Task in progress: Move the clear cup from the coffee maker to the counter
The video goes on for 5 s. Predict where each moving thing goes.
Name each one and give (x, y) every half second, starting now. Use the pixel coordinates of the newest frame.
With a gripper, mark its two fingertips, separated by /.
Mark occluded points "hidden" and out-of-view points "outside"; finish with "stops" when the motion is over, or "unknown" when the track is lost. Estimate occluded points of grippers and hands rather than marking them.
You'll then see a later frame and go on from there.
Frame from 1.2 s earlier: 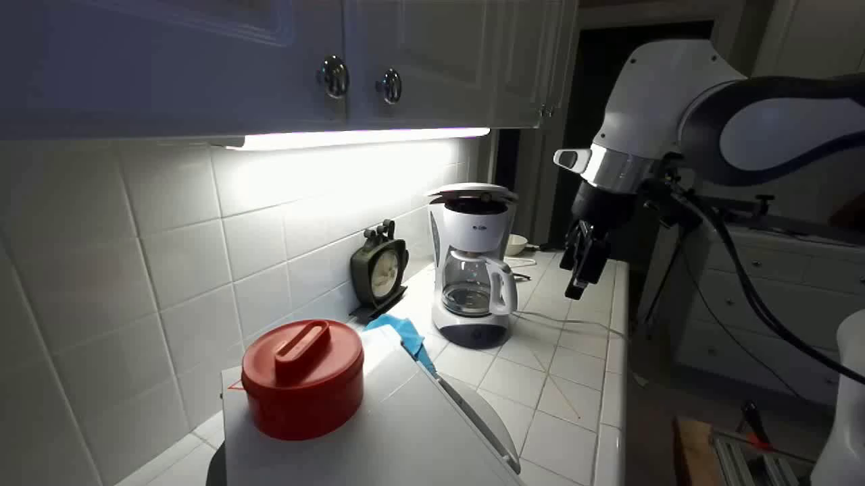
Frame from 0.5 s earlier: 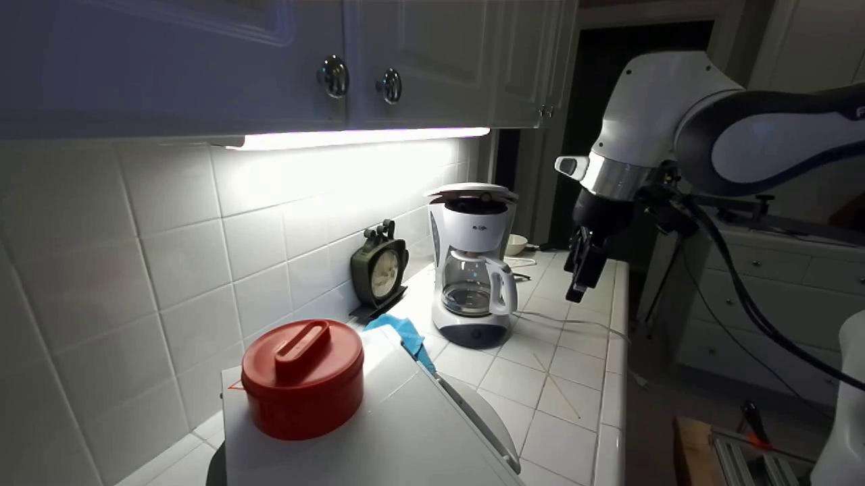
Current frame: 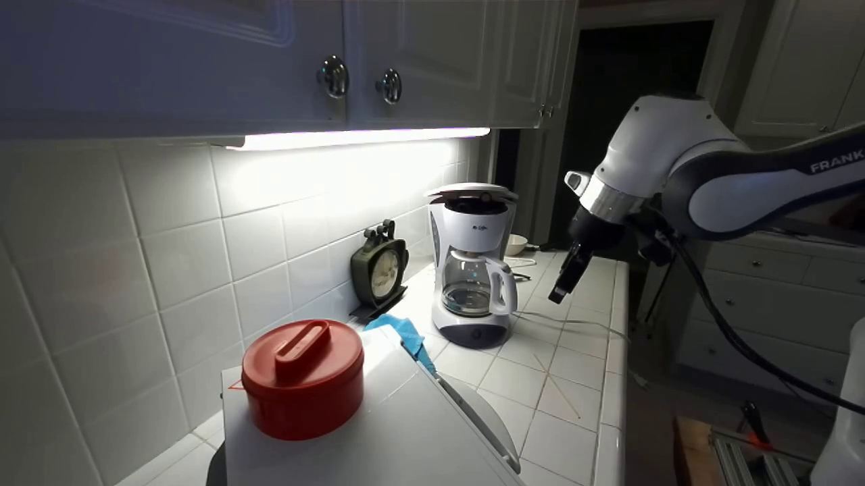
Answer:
gripper: (564, 275)/(554, 298) (548, 272)/(535, 294) (535, 269)/(521, 291) (537, 264)/(523, 287) (527, 268)/(510, 289) (530, 276)/(512, 296) (527, 276)/(508, 295) (521, 285)/(505, 301) (515, 292)/(508, 300) (512, 294)/(504, 302) (503, 294)/(495, 299)

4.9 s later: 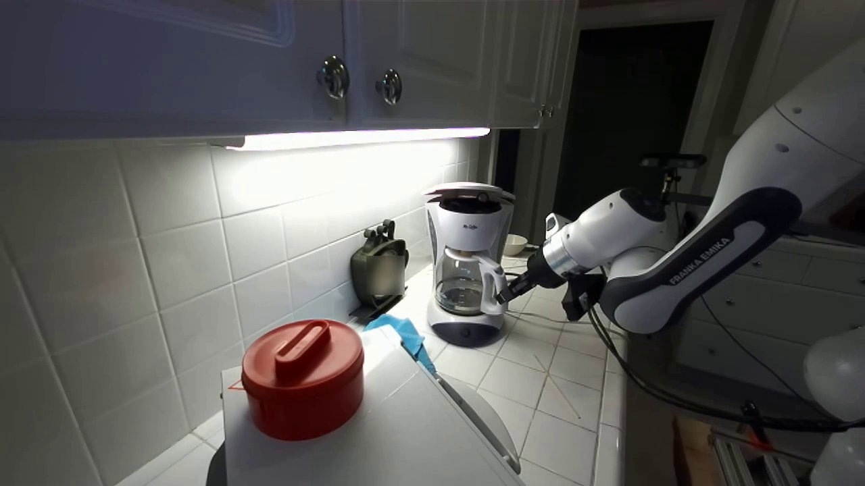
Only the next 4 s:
clear glass carafe with white handle: (468, 282) (452, 281) (434, 285) (420, 310) (412, 328) stops
gripper: (506, 294)/(498, 300) (490, 293)/(482, 297) (474, 299)/(466, 303) (462, 312)/(454, 317) (453, 323)/(446, 329) (456, 327)/(441, 342) (491, 305)/(471, 325) (511, 256)/(496, 274) (511, 247)/(499, 265)

